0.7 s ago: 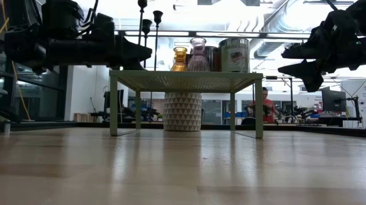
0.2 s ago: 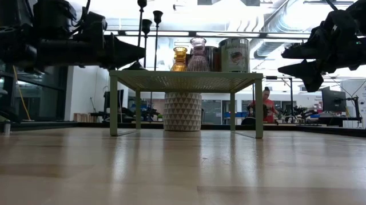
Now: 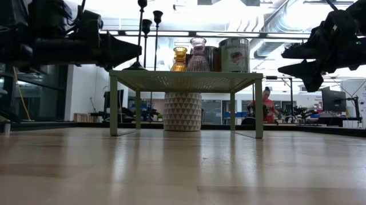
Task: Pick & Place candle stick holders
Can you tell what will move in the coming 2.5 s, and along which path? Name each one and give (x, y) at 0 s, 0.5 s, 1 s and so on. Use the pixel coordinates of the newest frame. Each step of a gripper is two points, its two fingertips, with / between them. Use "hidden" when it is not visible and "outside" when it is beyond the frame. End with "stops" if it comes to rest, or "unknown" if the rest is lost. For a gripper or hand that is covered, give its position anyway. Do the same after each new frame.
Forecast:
robot's left gripper: (143, 52)/(143, 49) (131, 49)/(130, 45) (121, 37)/(118, 33) (105, 53)/(101, 47) (95, 59)/(91, 53) (96, 59)/(91, 53)

